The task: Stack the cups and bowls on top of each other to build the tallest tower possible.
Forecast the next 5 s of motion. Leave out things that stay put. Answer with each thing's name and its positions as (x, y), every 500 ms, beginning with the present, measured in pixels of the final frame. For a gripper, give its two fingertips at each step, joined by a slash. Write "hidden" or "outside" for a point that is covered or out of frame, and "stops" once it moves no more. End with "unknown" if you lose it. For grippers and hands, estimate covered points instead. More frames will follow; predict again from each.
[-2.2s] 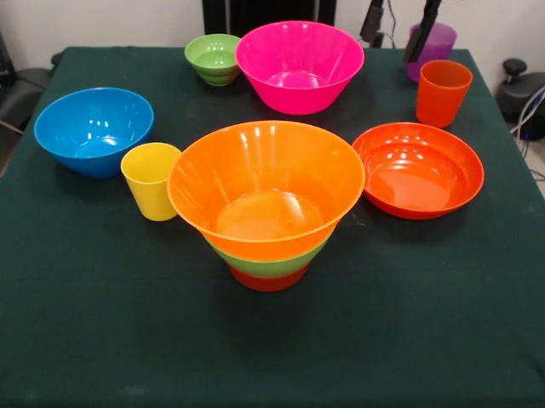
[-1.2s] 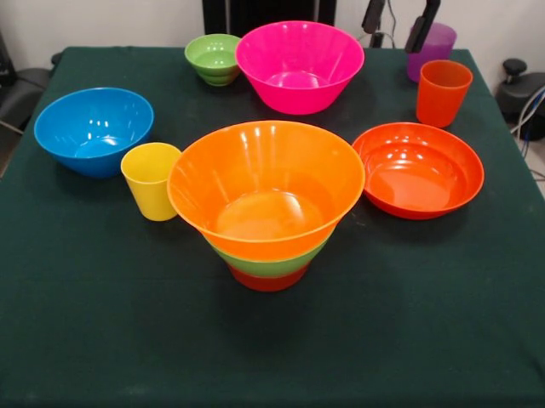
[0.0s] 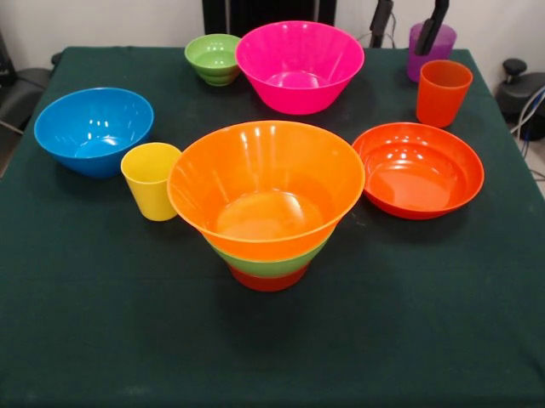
robot gripper: (377, 34)/(421, 54) (392, 42)/(437, 60) (402, 47)/(447, 65) (402, 51)/(448, 69) (387, 52)/(432, 70) (362, 42)/(404, 59) (316, 16)/(355, 32) (286, 7)/(324, 23) (258, 8)/(295, 24) (214, 14)/(248, 32) (184, 19)/(218, 38)

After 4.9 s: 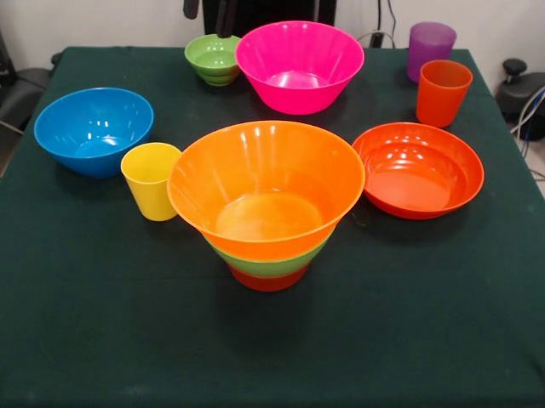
robot gripper: (190, 18)/(223, 37) (161, 24)/(195, 44) (122, 40)/(166, 57) (143, 56)/(193, 64) (196, 58)/(244, 58) (238, 48)/(282, 43) (241, 48)/(283, 41) (240, 38)/(281, 32) (221, 29)/(259, 23) (204, 20)/(239, 16) (187, 21)/(222, 18)

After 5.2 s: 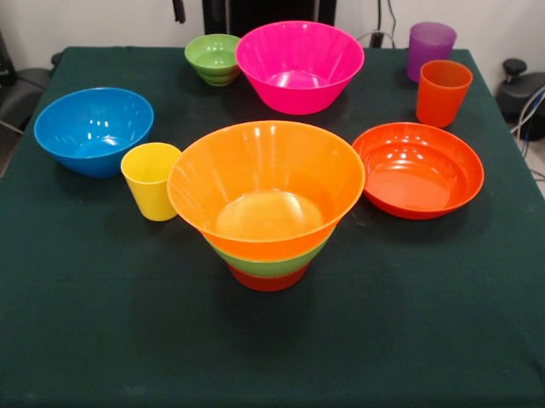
small green bowl: (216, 59) (216, 59) (216, 59) (216, 59) (216, 59) (217, 59) (211, 58) (201, 57) (189, 57) (180, 57) (176, 58)
robot gripper: (181, 22)/(215, 19) (176, 25)/(211, 21) (176, 31)/(210, 27) (177, 36)/(210, 33) (193, 53)/(223, 48) (204, 64)/(233, 61) (198, 63)/(227, 61) (186, 61)/(217, 59) (172, 61)/(204, 60) (161, 61)/(194, 61) (156, 59)/(190, 60)

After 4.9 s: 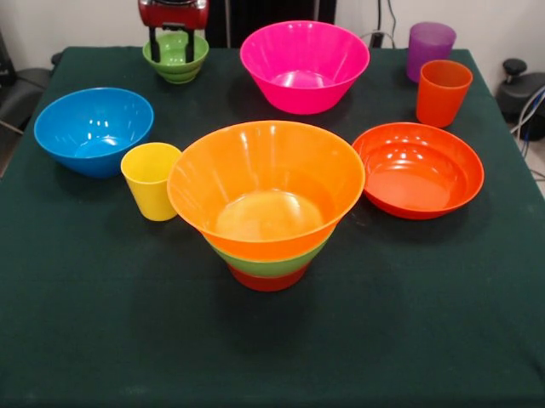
small green bowl: (176, 58) (176, 58) (176, 58) (176, 58) (176, 58) (176, 58) (176, 58) (172, 58) (163, 58) stops
robot gripper: (156, 61)/(190, 62) (156, 50)/(191, 52) (159, 43)/(194, 44) (158, 43)/(192, 43) (150, 41)/(184, 41) (143, 39)/(177, 38) (149, 47)/(182, 45) (146, 56)/(180, 54) (138, 54)/(171, 52) (123, 47)/(157, 47) (114, 43)/(148, 44)

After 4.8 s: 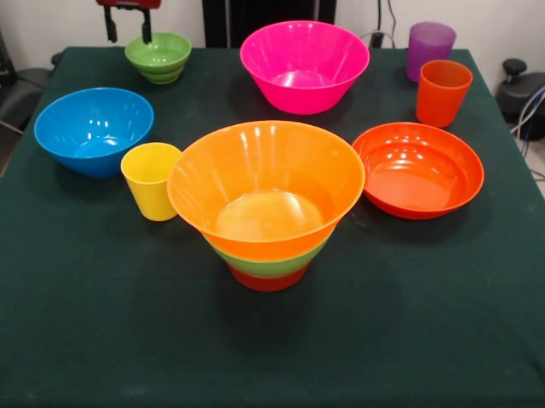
robot gripper: (113, 42)/(147, 43) (114, 45)/(148, 45) (121, 61)/(155, 57) (125, 73)/(159, 68) (123, 75)/(158, 71) (113, 63)/(148, 61) (99, 40)/(134, 40) (103, 39)/(138, 39) (114, 44)/(149, 41) (130, 50)/(164, 46) (140, 54)/(173, 49)

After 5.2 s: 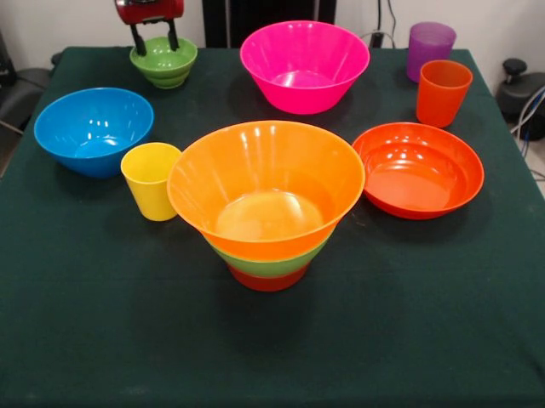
robot gripper: (142, 55)/(175, 49) (144, 45)/(176, 40) (138, 25)/(169, 20) (146, 20)/(175, 15) (174, 25)/(203, 19) (179, 31)/(208, 25) (181, 34)/(209, 28) (188, 40)/(217, 35) (182, 36)/(212, 32) (169, 19)/(200, 19) (169, 14)/(201, 15)

